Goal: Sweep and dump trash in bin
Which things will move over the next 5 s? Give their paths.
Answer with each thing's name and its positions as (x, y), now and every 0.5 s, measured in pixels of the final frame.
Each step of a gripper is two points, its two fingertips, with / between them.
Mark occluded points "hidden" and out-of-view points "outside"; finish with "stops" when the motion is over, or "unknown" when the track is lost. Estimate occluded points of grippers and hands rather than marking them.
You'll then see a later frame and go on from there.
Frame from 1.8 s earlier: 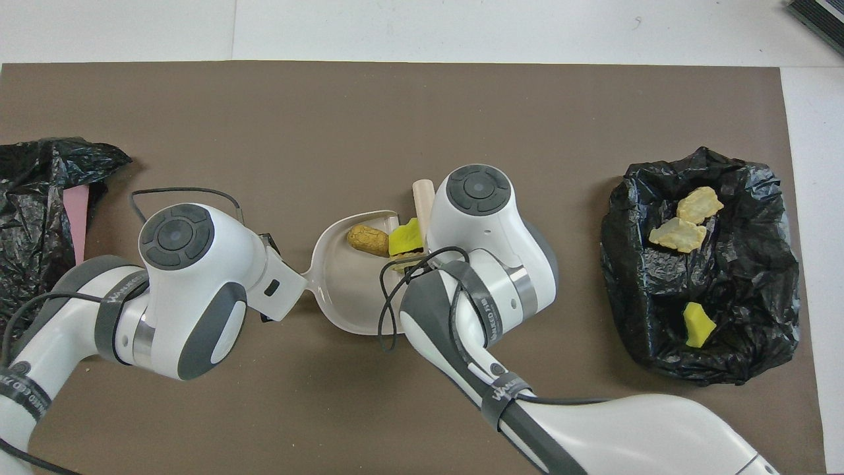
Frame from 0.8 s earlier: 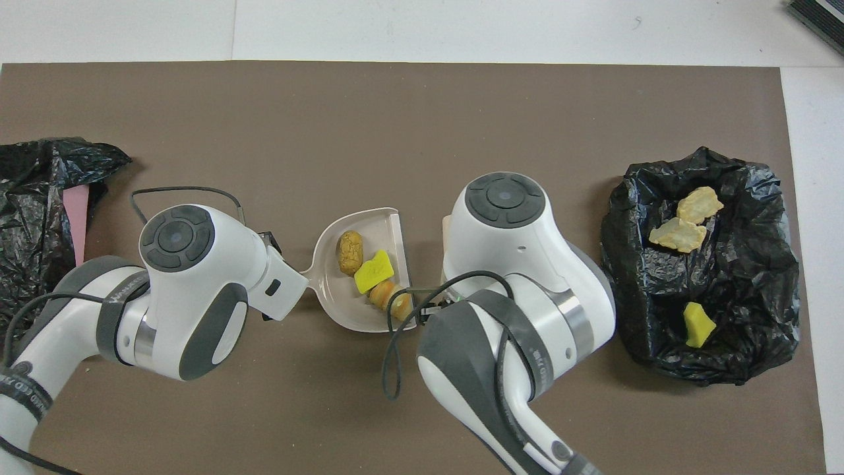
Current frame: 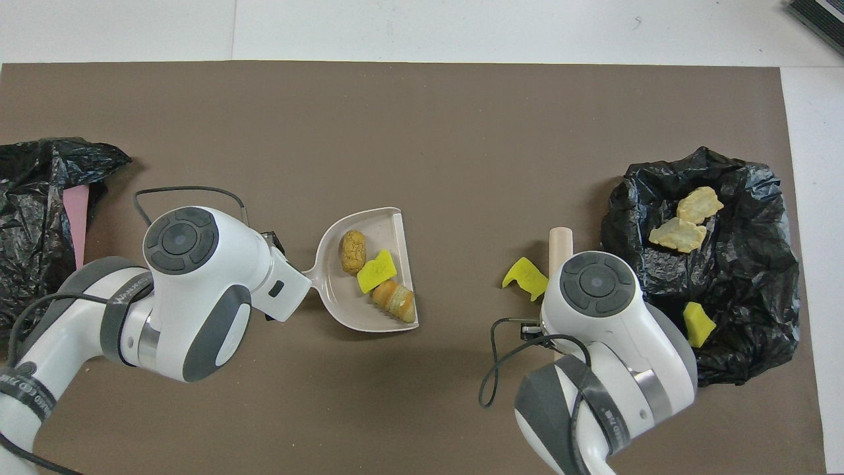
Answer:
beige dustpan: (346, 273) (347, 273) (347, 273) (347, 273) (348, 267) (346, 259) (335, 251) (301, 236) (232, 227) (149, 235) (64, 253)
beige hand brush: (561, 296) (562, 297) (493, 308) (415, 306) (398, 319) (397, 335) (407, 353) (415, 382) (396, 427) stops
brown nugget: (352, 251) (353, 252) (354, 252) (350, 252) (347, 245) (347, 236) (338, 227) (301, 212) (235, 201) (152, 205) (64, 219)
yellow sponge piece: (376, 270) (377, 272) (376, 272) (366, 274) (349, 273) (347, 265) (337, 257) (299, 244) (229, 234) (143, 241) (55, 257)
notched yellow sponge piece: (526, 277) (526, 277) (467, 264) (396, 254) (376, 261) (373, 259) (365, 251) (327, 237) (258, 230) (172, 239) (82, 255)
orange and white bread piece: (393, 300) (394, 301) (393, 301) (381, 300) (366, 300) (369, 291) (362, 283) (324, 270) (255, 266) (169, 277) (79, 296)
robot's left gripper: (289, 288)/(286, 271) (291, 289)/(288, 272) (291, 289)/(288, 272) (290, 289)/(288, 272) (290, 279)/(289, 262) (291, 272)/(289, 255) (283, 266)/(281, 250) (240, 248)/(238, 231) (164, 234)/(165, 216) (61, 236)/(63, 217) outside
robot's right gripper: (568, 346)/(554, 344) (580, 359)/(566, 357) (490, 353)/(477, 351) (413, 352)/(399, 350) (401, 369)/(387, 368) (404, 389)/(389, 389) (418, 389)/(402, 390) (425, 432)/(410, 433) outside stops

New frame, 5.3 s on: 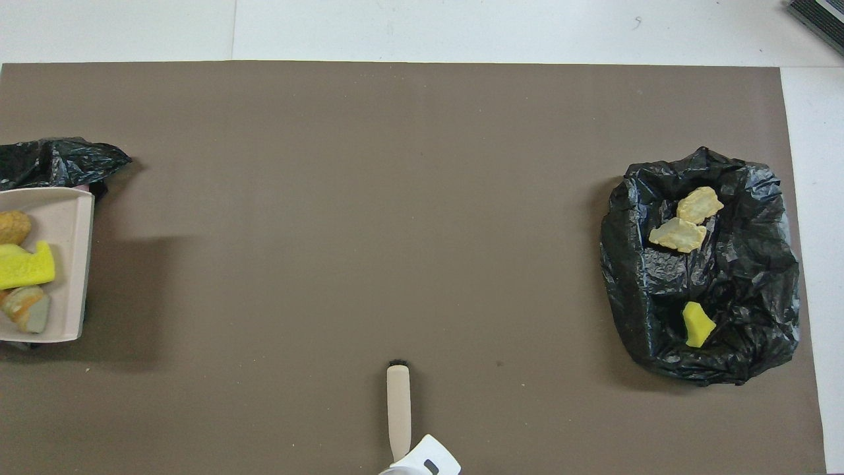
beige dustpan: (11, 264) (3, 262) hidden hidden hidden hidden hidden (4, 206) (44, 212) (234, 243) (314, 252)
brown nugget: (8, 228) hidden hidden (21, 207) (23, 212) (25, 216) (25, 216) (25, 216) hidden hidden (25, 216)
yellow sponge piece: (0, 267) hidden hidden (8, 240) (6, 238) (4, 236) (4, 236) hidden hidden hidden (4, 236)
notched yellow sponge piece: (25, 265) (6, 265) hidden (21, 240) (16, 240) (11, 240) (11, 240) (11, 240) hidden hidden (11, 240)
orange and white bread piece: (22, 307) hidden hidden (8, 274) (7, 274) (5, 273) (5, 273) (5, 273) (5, 273) hidden (5, 273)
robot's left gripper: outside outside outside outside outside outside outside outside (51, 246)/(46, 226) (195, 275)/(184, 259) (293, 295)/(277, 285)
robot's right gripper: outside (420, 454)/(375, 451) (496, 385)/(438, 373) (637, 304)/(569, 290) (729, 270)/(650, 258) (759, 235)/(678, 226) (762, 233)/(681, 224) (779, 230)/(699, 221) (793, 231)/(712, 221) (797, 228)/(716, 223) (790, 228)/(709, 225)

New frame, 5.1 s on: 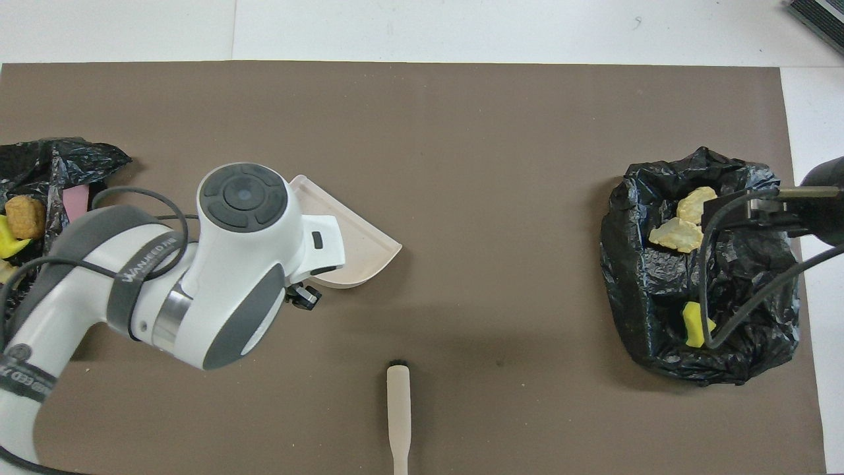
beige dustpan: (326, 253) (383, 270) (392, 276) (401, 284) stops
robot's left gripper: (312, 298)/(295, 290) (386, 317)/(369, 315) (411, 329)/(393, 329) (413, 311)/(362, 315) (326, 228)/(273, 240) (242, 196)/(188, 200) (146, 195)/(85, 194) (90, 224)/(20, 225) (83, 243)/(10, 243) (72, 250)/outside (75, 243)/(2, 235)

